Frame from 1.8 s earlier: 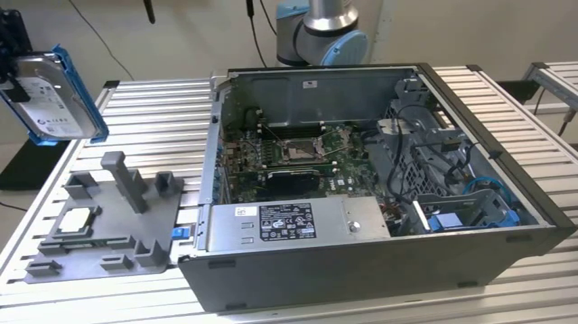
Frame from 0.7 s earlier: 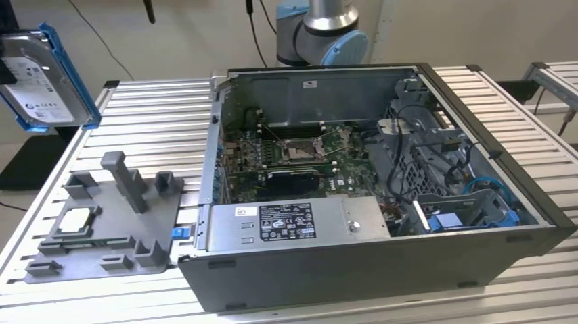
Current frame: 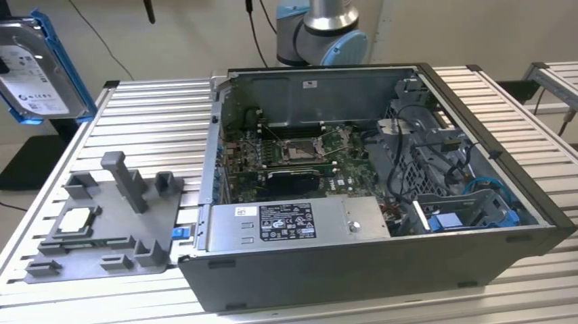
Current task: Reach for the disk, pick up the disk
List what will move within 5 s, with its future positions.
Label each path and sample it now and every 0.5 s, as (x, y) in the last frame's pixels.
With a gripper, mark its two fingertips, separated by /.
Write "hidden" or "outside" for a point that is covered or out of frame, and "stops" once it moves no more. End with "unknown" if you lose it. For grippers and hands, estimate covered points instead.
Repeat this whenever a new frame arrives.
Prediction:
hard disk in blue caddy: (33, 67) (29, 58) (24, 50) (20, 43) (16, 37) (13, 31) (10, 25) (17, 24) (27, 24) (37, 24) (48, 23)
gripper: (4, 72)/(4, 72) outside outside outside outside outside outside outside outside (3, 23)/(3, 23) (17, 22)/(17, 22)

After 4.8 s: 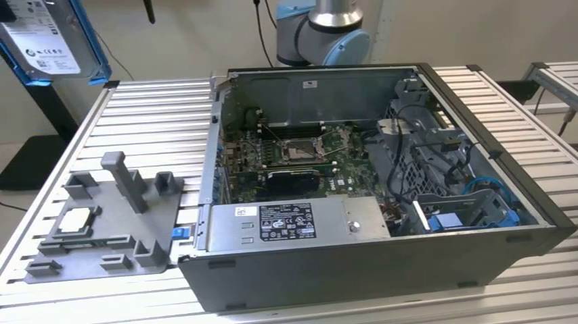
hard disk in blue caddy: (42, 23) (56, 23) (70, 23) (84, 23) (100, 22) (116, 22) (132, 21) (148, 21) (163, 21) (178, 20) (192, 19)
gripper: (12, 22)/(12, 22) (26, 22)/(26, 22) (41, 21)/(41, 21) (60, 21)/(60, 21) (75, 20)/(75, 20) (91, 19)/(91, 19) (107, 19)/(107, 19) (123, 18)/(123, 18) (140, 18)/(140, 18) (156, 17)/(156, 17) (170, 17)/(170, 17)

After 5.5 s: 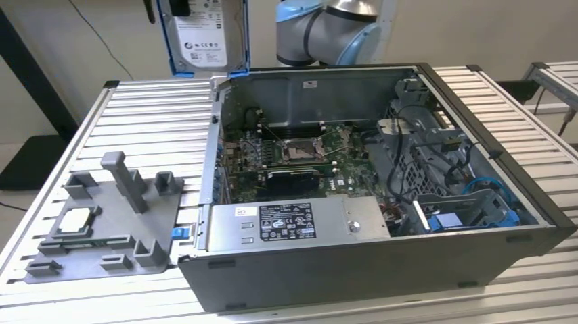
hard disk in blue caddy: (204, 19) (214, 19) (228, 18) (242, 18) (256, 17) (269, 17) (283, 16) (296, 16) (309, 15) (321, 15) (333, 15)
gripper: (182, 16)/(182, 16) (195, 16)/(195, 16) (208, 15)/(208, 15) (222, 15)/(222, 15) (236, 14)/(236, 14) (250, 14)/(250, 14) (264, 13)/(264, 13) (278, 13)/(278, 13) (292, 12)/(292, 12) (305, 12)/(305, 12) (317, 12)/(317, 12)

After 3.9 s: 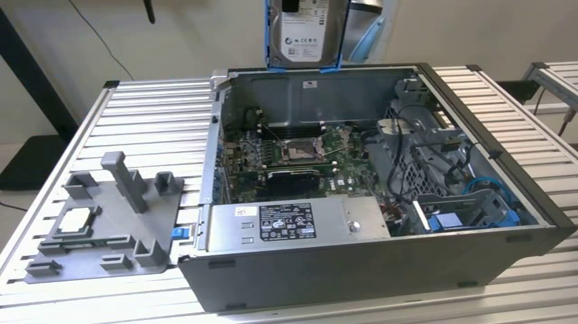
hard disk in blue caddy: (307, 15) (319, 15) (331, 15) (343, 15) (355, 14) (365, 14) (375, 14) (384, 14) (392, 13) (399, 13) (404, 13)
gripper: (289, 13)/(289, 13) (302, 12)/(302, 12) (315, 12)/(315, 12) (327, 11)/(327, 11) (339, 11)/(339, 11) (350, 11)/(350, 11) (362, 10)/(362, 10) (371, 10)/(371, 10) (377, 10)/(377, 10) (383, 10)/(383, 10) (389, 10)/(389, 10)

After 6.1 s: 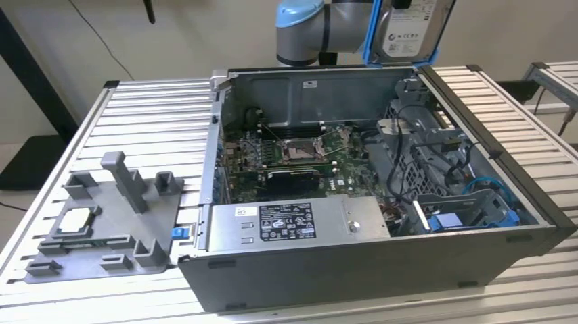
hard disk in blue caddy: (411, 12) (411, 12) (412, 12) (414, 13) (417, 14) (419, 15) (424, 18) (429, 21) (437, 23) (445, 26) (452, 29)
gripper: (395, 9)/(395, 9) (395, 9)/(395, 9) (395, 9)/(395, 9) (397, 10)/(397, 10) (399, 12)/(399, 12) (403, 14)/(403, 14) (407, 17)/(407, 17) (411, 19)/(411, 19) (418, 22)/(418, 22) (426, 25)/(426, 25) (434, 28)/(434, 28)

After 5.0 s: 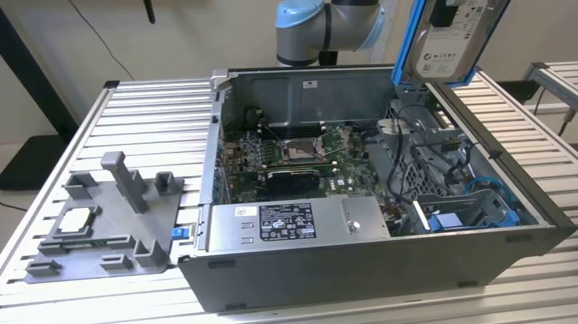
hard disk in blue caddy: (452, 29) (461, 32) (468, 36) (475, 40) (482, 45) (488, 51) (494, 57) (500, 64) (507, 70) (513, 80) (517, 89)
gripper: (434, 28)/(434, 28) (442, 31)/(442, 31) (447, 35)/(447, 35) (453, 39)/(453, 39) (458, 44)/(458, 44) (464, 49)/(464, 49) (471, 55)/(471, 55) (480, 62)/(480, 62) (487, 71)/(487, 71) (491, 83)/(491, 83) (493, 95)/(493, 95)

